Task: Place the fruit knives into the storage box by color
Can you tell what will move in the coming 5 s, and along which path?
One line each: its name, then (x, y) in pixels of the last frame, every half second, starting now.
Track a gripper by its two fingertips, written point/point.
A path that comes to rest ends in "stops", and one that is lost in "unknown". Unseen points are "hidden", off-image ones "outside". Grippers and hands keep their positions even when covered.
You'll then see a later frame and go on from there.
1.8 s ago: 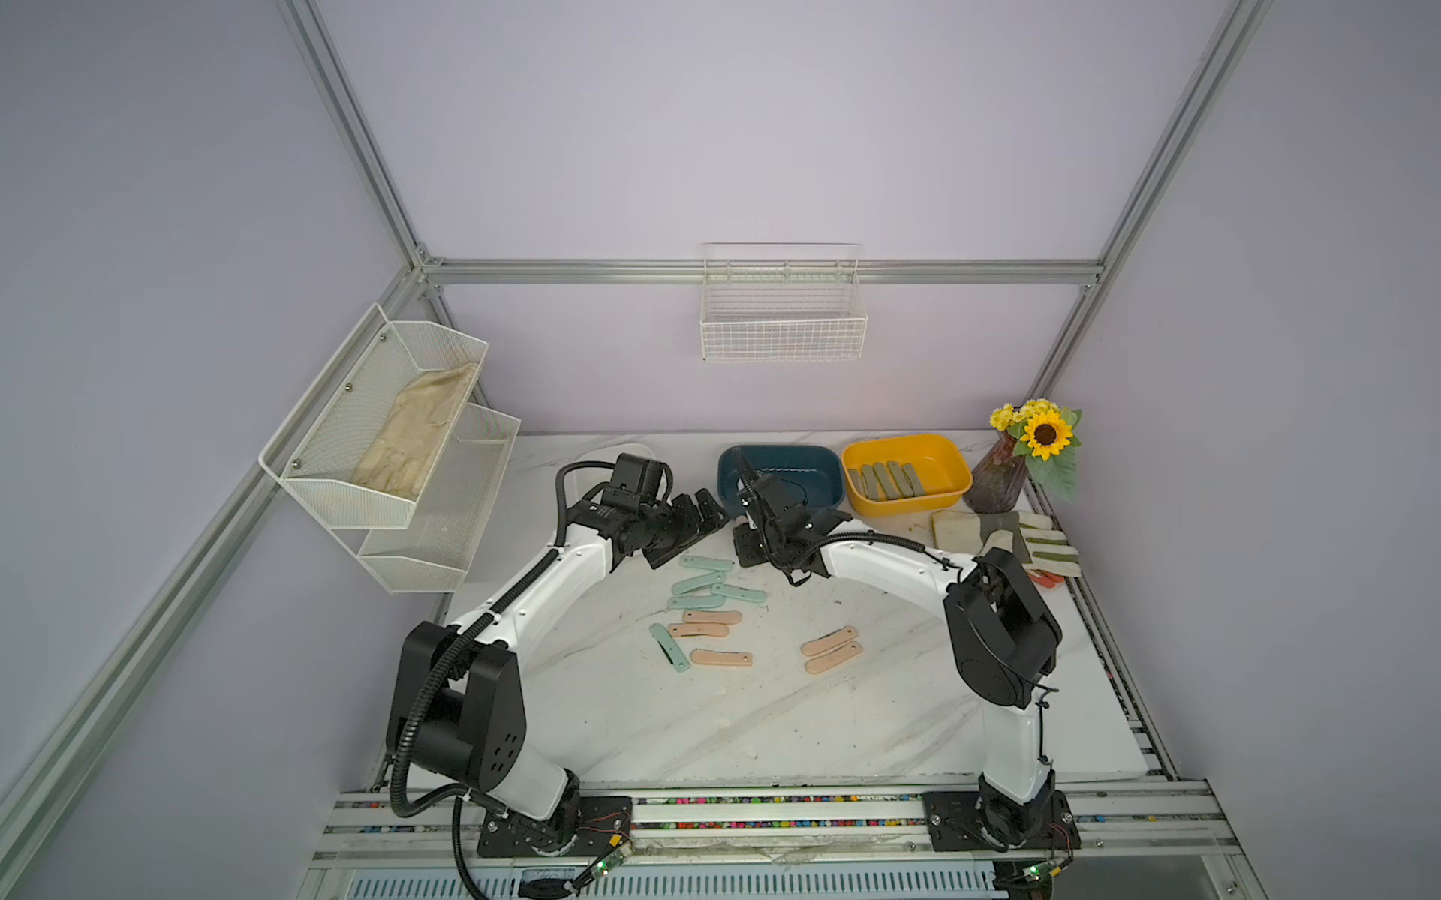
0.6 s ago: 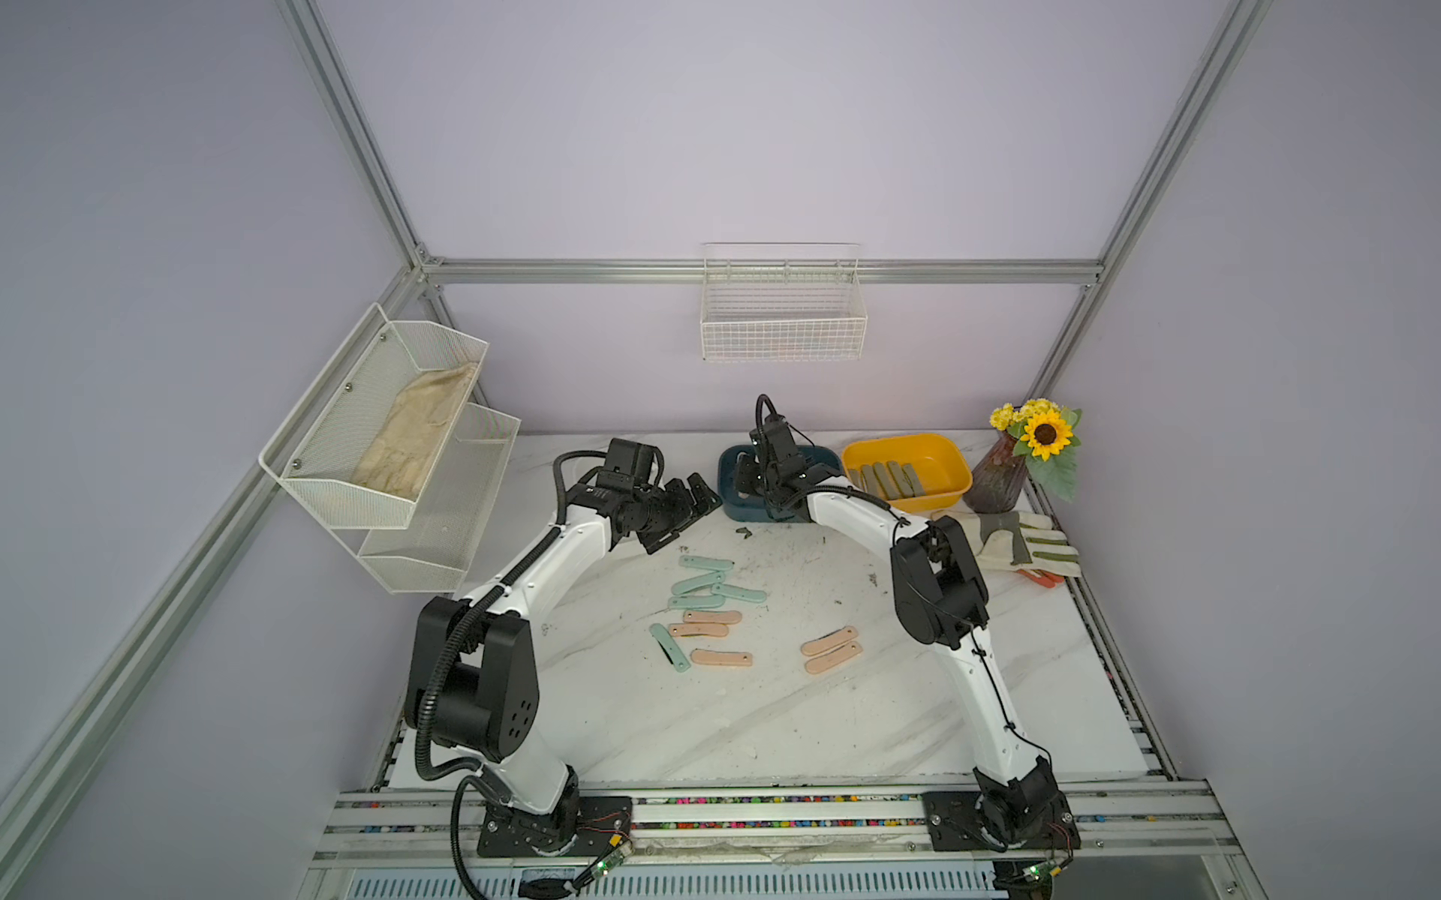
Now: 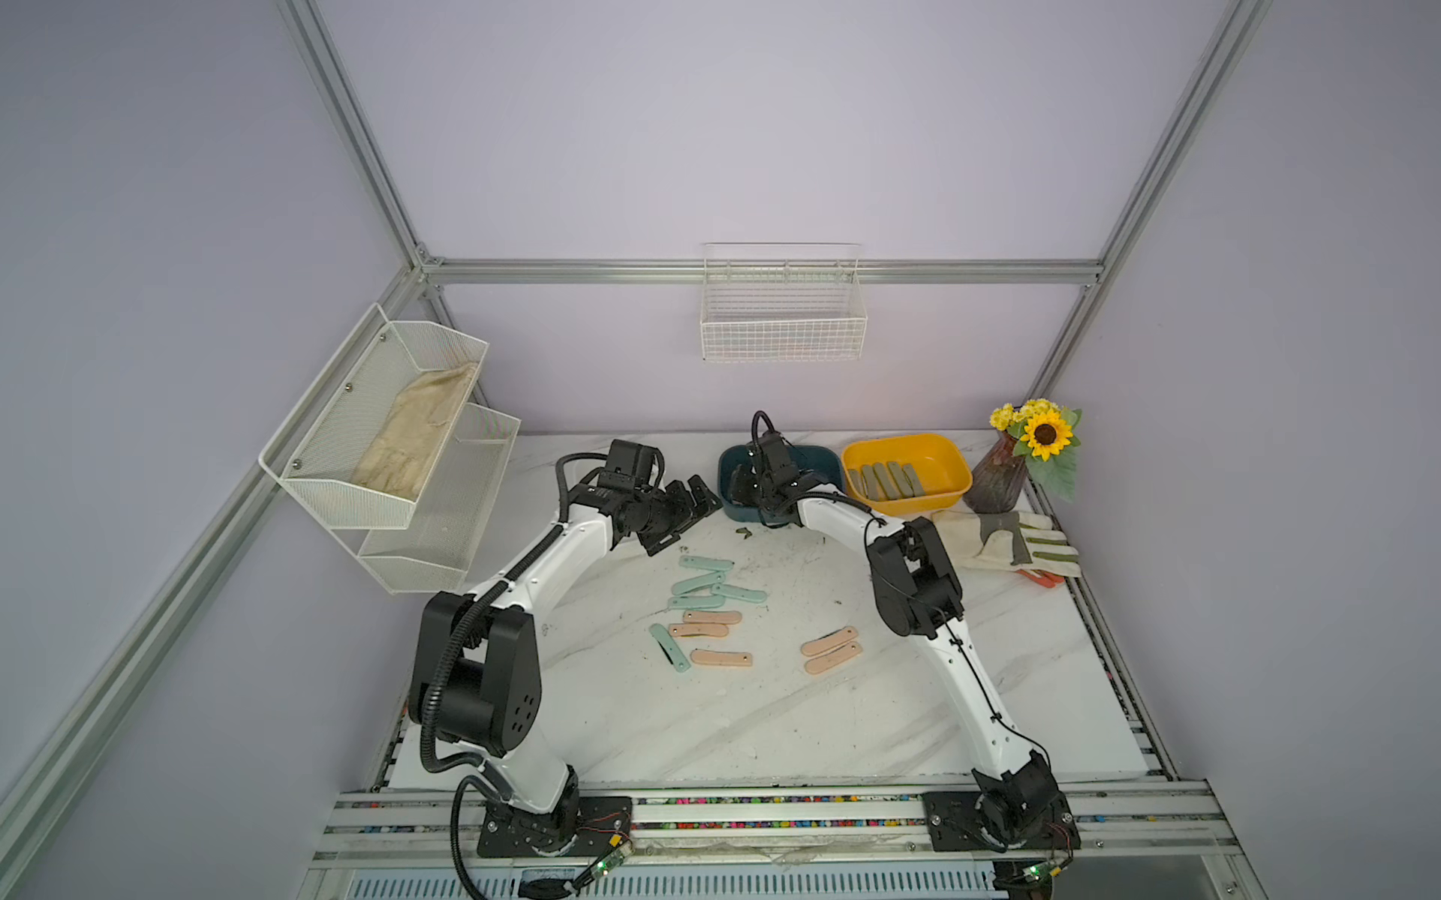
teal storage box: (779, 481) (783, 488) (786, 508) (785, 523) (783, 526) (783, 522) stops
robot's left gripper: (681, 533)/(722, 504) (681, 533)/(722, 503) (681, 533)/(722, 503) (681, 526)/(721, 496) (683, 524)/(723, 494) (688, 531)/(729, 503) (693, 552)/(735, 524) stops
robot's right gripper: (729, 483)/(740, 487) (727, 488)/(748, 496) (736, 511)/(757, 519) (730, 521)/(756, 530) (739, 487)/(768, 494) (749, 571)/(780, 573) (773, 562)/(804, 566) (784, 545)/(814, 550) (804, 570)/(834, 573) (798, 638)/(831, 639) (804, 647)/(837, 648)

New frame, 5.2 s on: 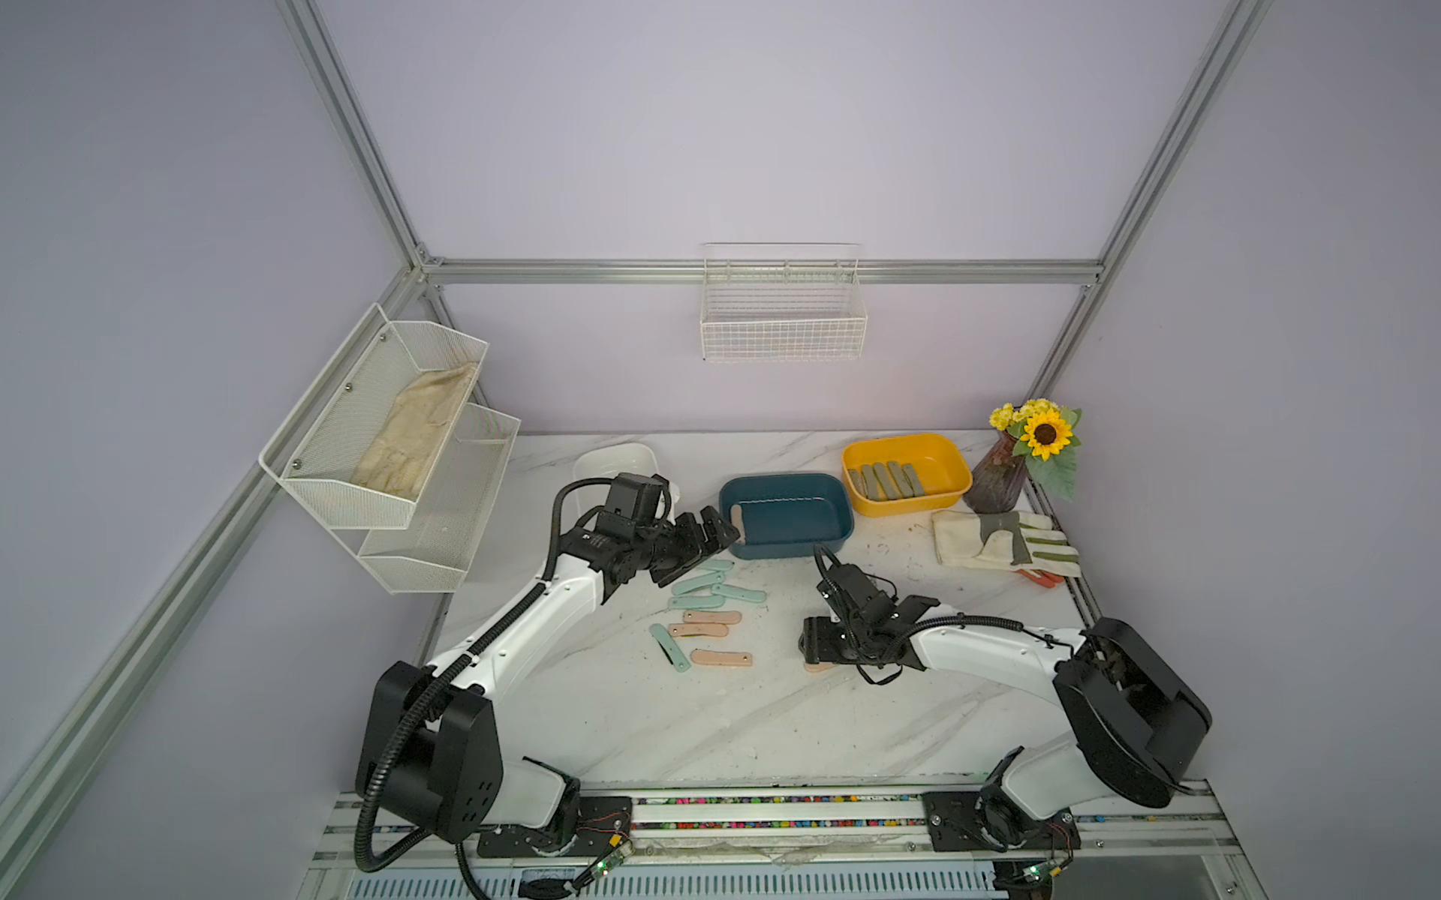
pink fruit knife: (829, 641) (815, 635) hidden hidden hidden hidden hidden (779, 547) (764, 526) (752, 513) (752, 517)
robot's left gripper: (697, 561)/(739, 534) (697, 564)/(739, 538) (697, 564)/(739, 538) (697, 564)/(739, 537) (697, 564)/(739, 538) (697, 564)/(739, 538) (702, 575)/(744, 548) (708, 560)/(750, 533) (679, 538)/(719, 507) stops
robot's right gripper: (801, 645)/(834, 646) (773, 619)/(805, 620) (774, 611)/(804, 608) (783, 630)/(811, 625) (781, 623)/(802, 618) (786, 623)/(798, 621) (800, 625)/(811, 623) (777, 575)/(788, 574) (760, 524)/(770, 523) (749, 514)/(759, 514) (750, 513)/(759, 513)

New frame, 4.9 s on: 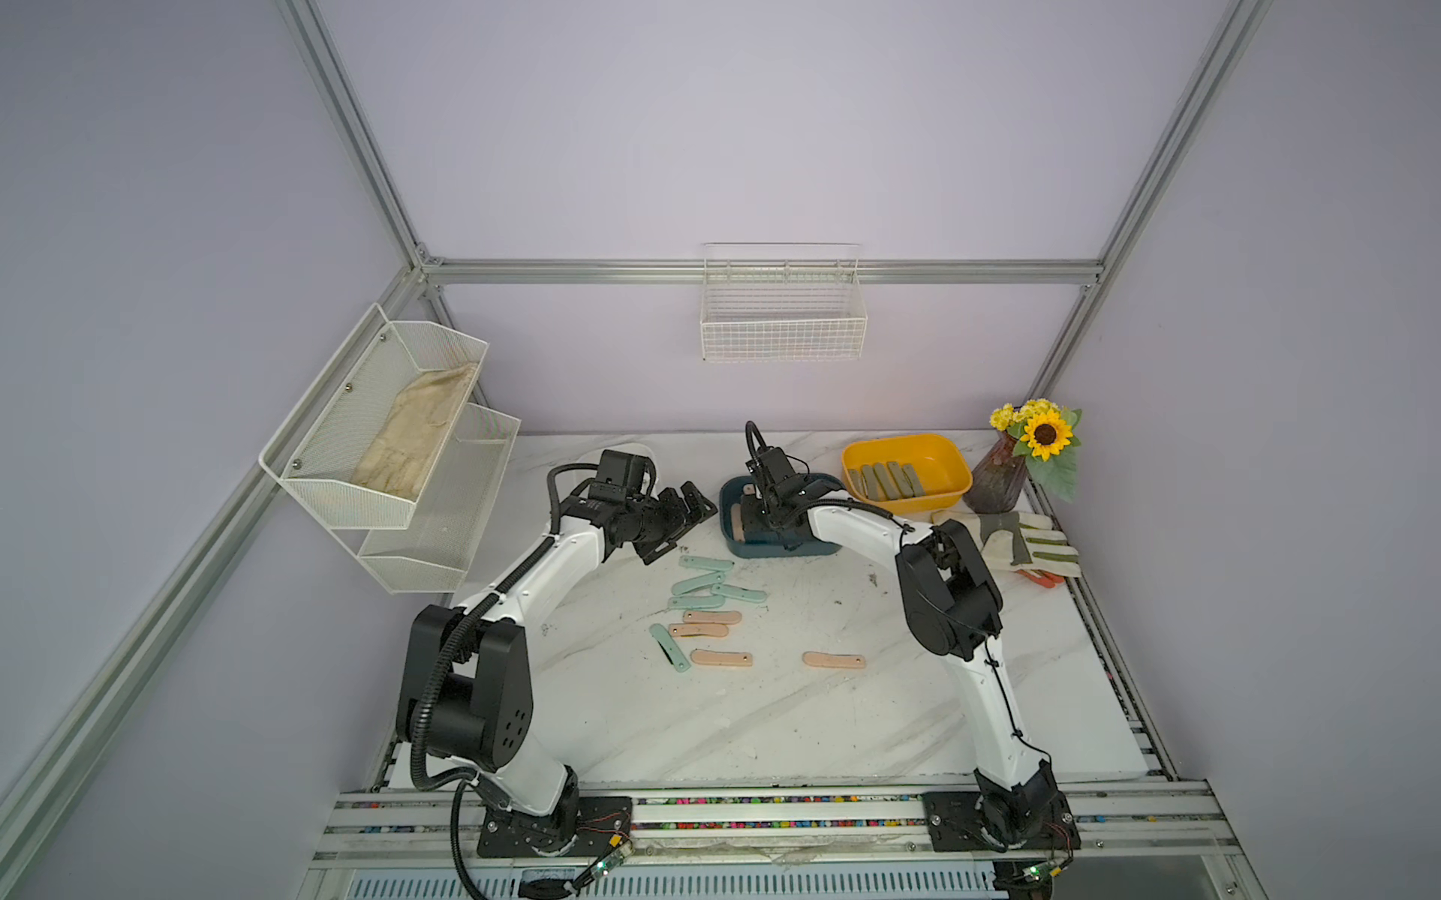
robot's left gripper: (678, 541)/(716, 509) (678, 541)/(717, 509) (678, 541)/(717, 510) (678, 541)/(717, 509) (678, 541)/(717, 509) (678, 541)/(716, 509) (677, 541)/(716, 509) (677, 541)/(716, 509) (677, 541)/(716, 509) (677, 534)/(717, 503) (697, 556)/(739, 528)
robot's right gripper: (749, 513)/(758, 512) (751, 518)/(761, 518) (747, 516)/(765, 516) (741, 504)/(773, 504) (738, 506)/(769, 508) (734, 510)/(763, 514) (728, 509)/(755, 514) (728, 508)/(755, 513) (735, 514)/(762, 518) (755, 495)/(784, 499) (781, 594)/(812, 594)

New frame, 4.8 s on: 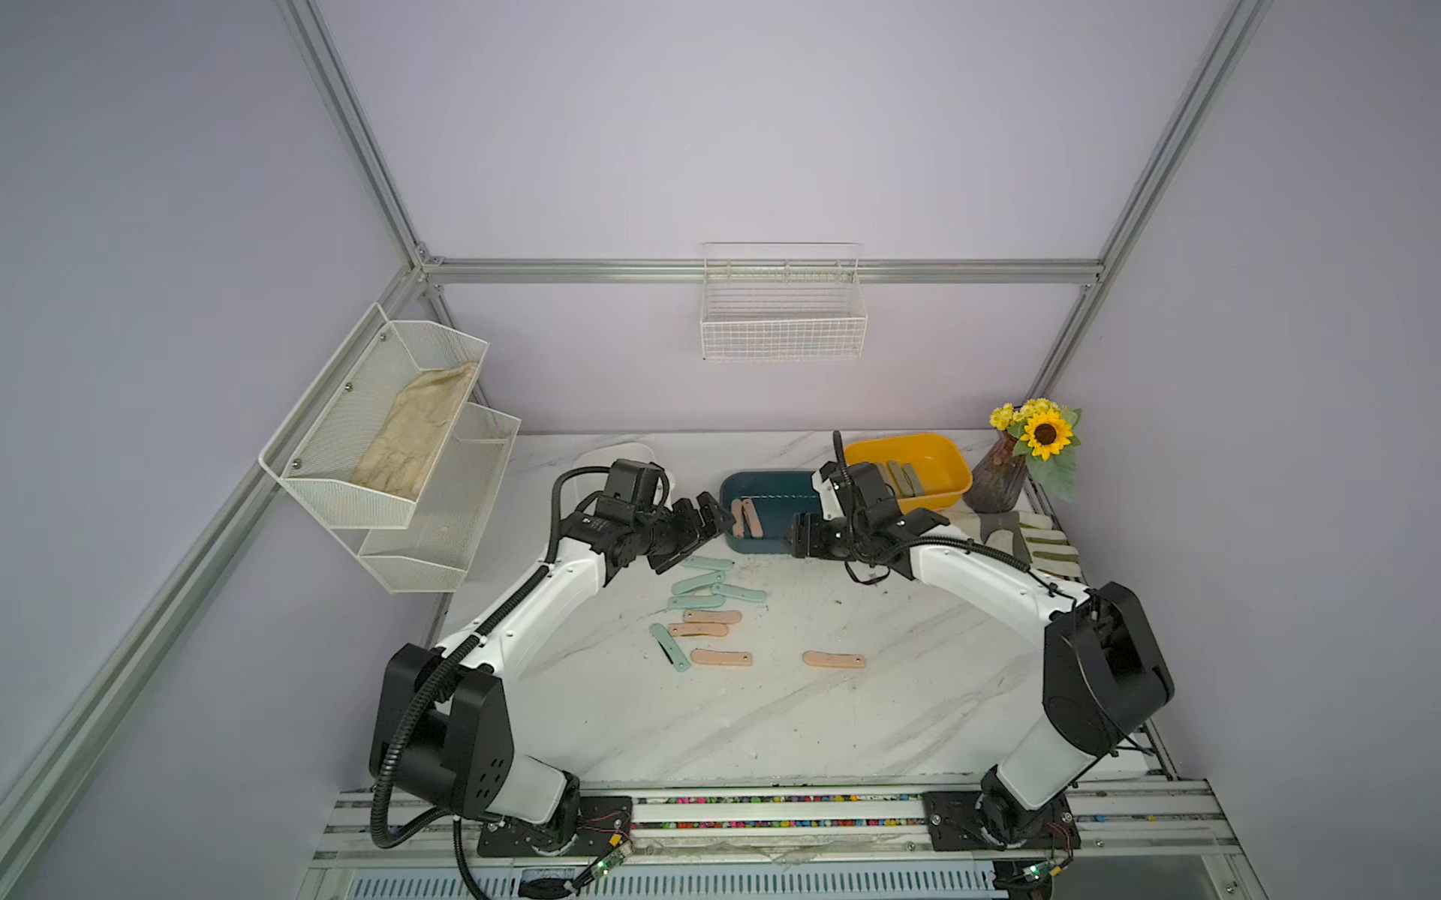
pink fruit knife: (833, 659) hidden hidden hidden (826, 637) (826, 637) hidden hidden hidden hidden (787, 531)
robot's right gripper: (781, 541)/(811, 543) (788, 646)/(821, 645) (806, 682)/(840, 682) (800, 651)/(834, 652) (799, 612)/(832, 614) (810, 618)/(842, 619) (812, 642)/(844, 639) (818, 644)/(845, 640) (821, 639)/(832, 638) (810, 617)/(820, 616) (778, 532)/(788, 532)

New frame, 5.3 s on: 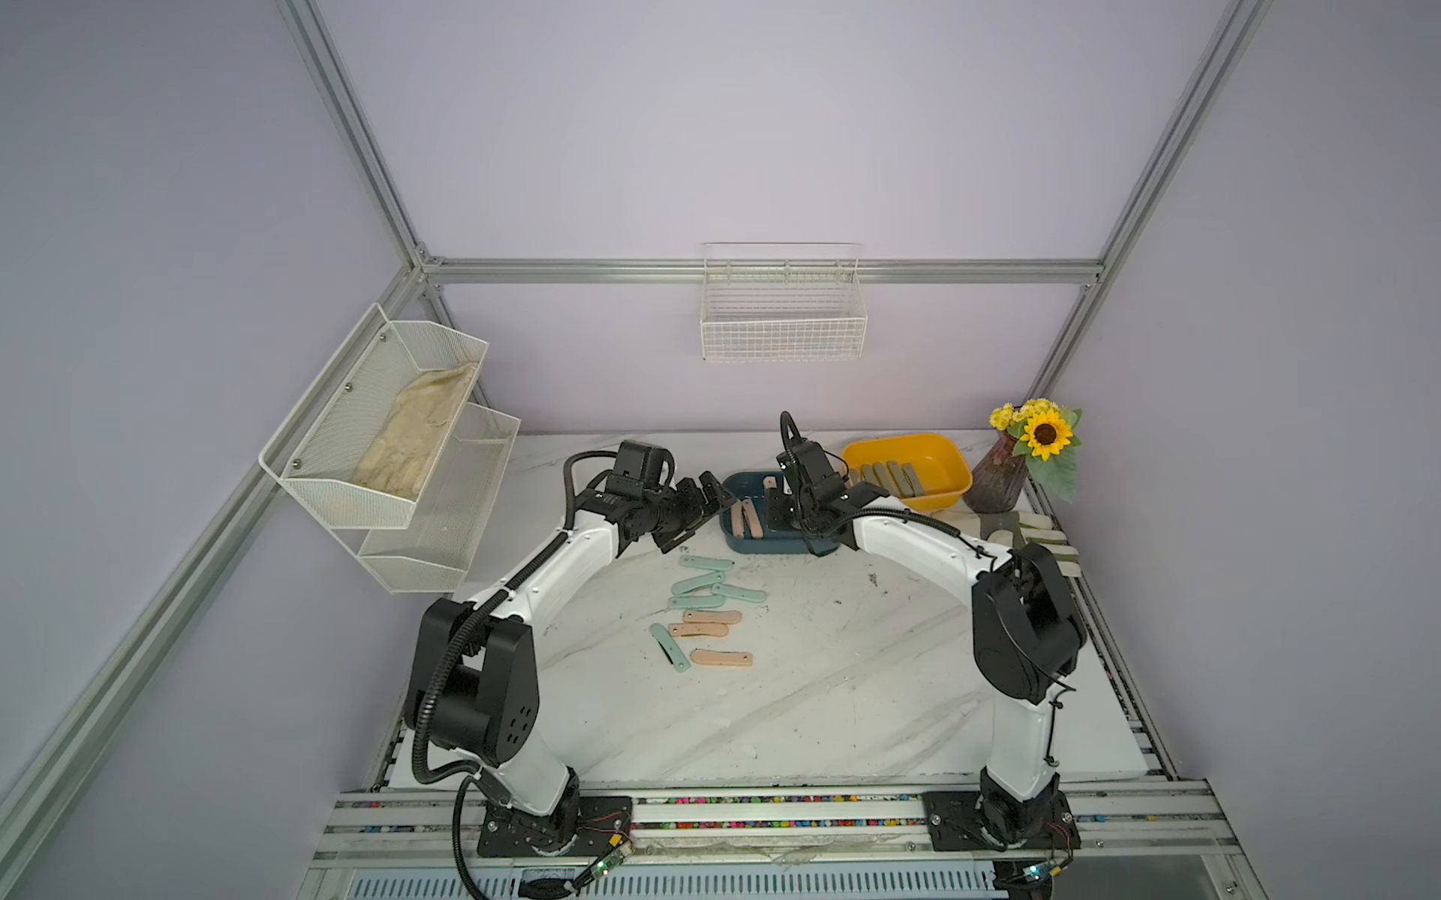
pink fruit knife: (720, 657) (720, 657) (720, 657) (720, 657) (720, 657) (720, 657) (720, 657) (720, 657) (720, 658) (733, 662) (761, 668)
robot's left gripper: (696, 529)/(735, 499) (697, 535)/(737, 505) (697, 535)/(737, 506) (697, 535)/(737, 506) (697, 535)/(736, 506) (686, 540)/(727, 510) (671, 559)/(712, 529) stops
robot's right gripper: (766, 509)/(775, 509) (760, 510)/(768, 510) (763, 508)/(772, 508) (759, 512)/(773, 513) (755, 491)/(776, 493) (752, 513)/(775, 512) (719, 624)/(742, 612) (708, 657)/(730, 640) (711, 674)/(732, 653) (730, 668)/(739, 660) (761, 675)/(770, 669)

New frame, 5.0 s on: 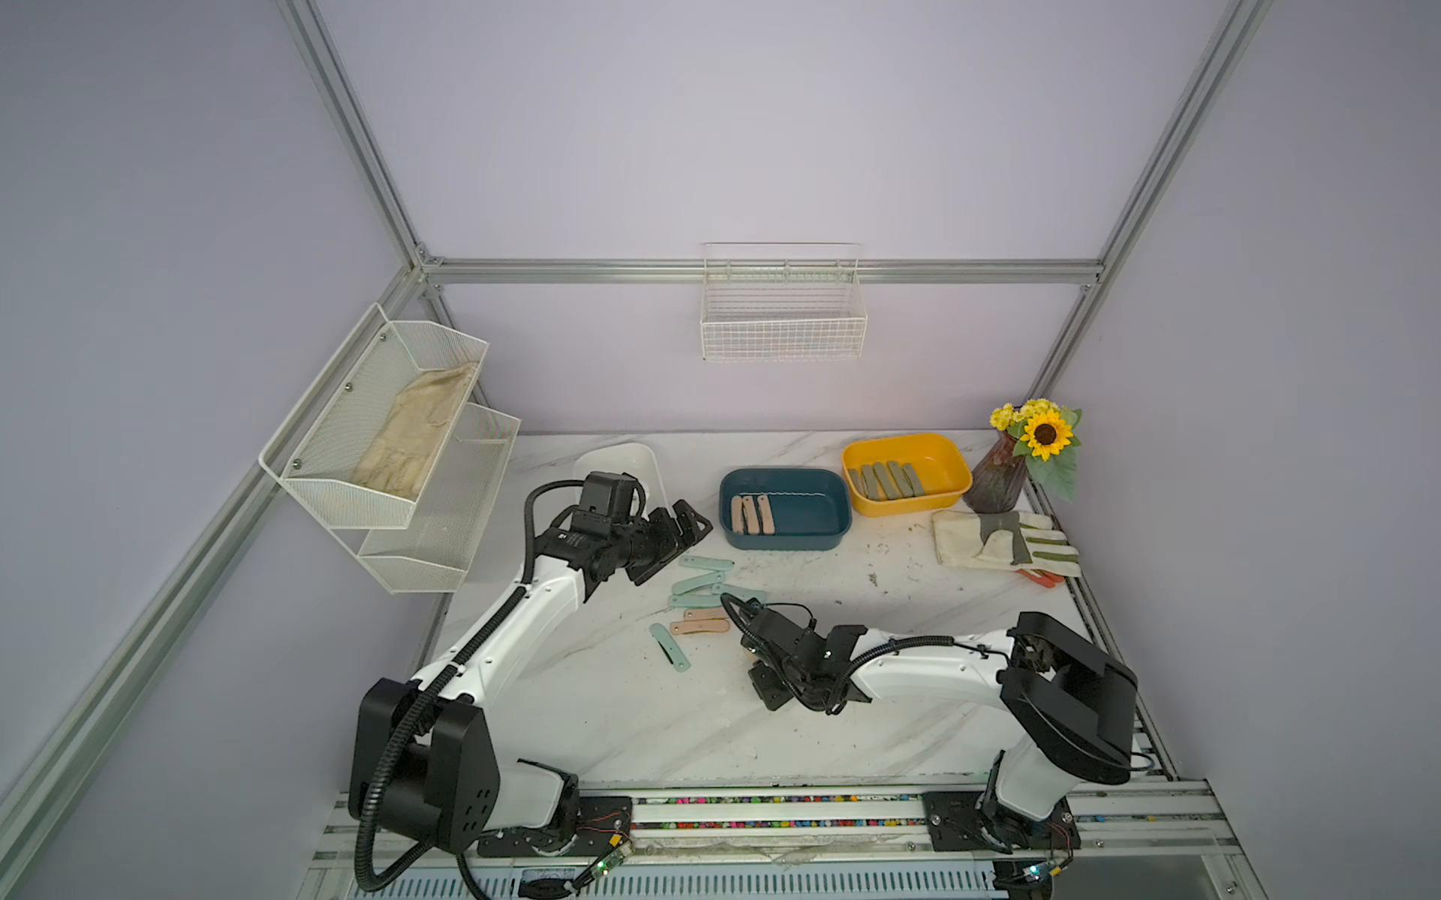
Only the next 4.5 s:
pink fruit knife: (761, 668) (781, 619) (779, 592) (779, 497) (783, 490) (784, 490) (781, 501) stops
robot's left gripper: (670, 557)/(711, 526) (679, 564)/(719, 533) (680, 563)/(720, 533) (693, 542)/(732, 511) (704, 533)/(743, 503) (706, 527)/(745, 496) (707, 527)/(746, 497) (708, 528)/(747, 497) (707, 523)/(746, 493) (687, 546)/(729, 516)
robot's right gripper: (761, 675)/(770, 669) (774, 630)/(783, 627) (774, 604)/(783, 602) (771, 510)/(781, 510) (772, 496)/(781, 497) (776, 497)/(785, 499) (775, 504)/(784, 505) (768, 504)/(788, 507) (764, 462)/(789, 466) (739, 528)/(765, 527)

